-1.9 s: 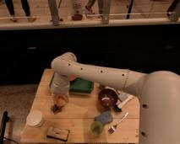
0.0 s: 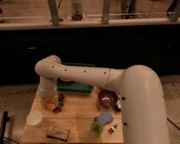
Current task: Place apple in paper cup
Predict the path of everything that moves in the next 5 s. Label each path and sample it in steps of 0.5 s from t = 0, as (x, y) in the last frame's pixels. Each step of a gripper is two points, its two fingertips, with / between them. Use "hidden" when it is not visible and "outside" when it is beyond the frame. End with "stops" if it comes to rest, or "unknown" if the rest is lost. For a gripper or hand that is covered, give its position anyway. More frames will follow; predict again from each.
red-yellow apple: (50, 105) (39, 111) (33, 113) (32, 114) (30, 115) (33, 117) (35, 119) stops
robot's right gripper: (47, 109)/(46, 109) (37, 116)/(35, 117) (29, 120)/(27, 121) (33, 118)/(23, 123) (40, 114)/(14, 126) (40, 113)/(13, 126) (40, 112)/(13, 125) (40, 111)/(13, 124) (40, 110)/(13, 123) (41, 108)/(14, 121) (41, 108)/(14, 121)

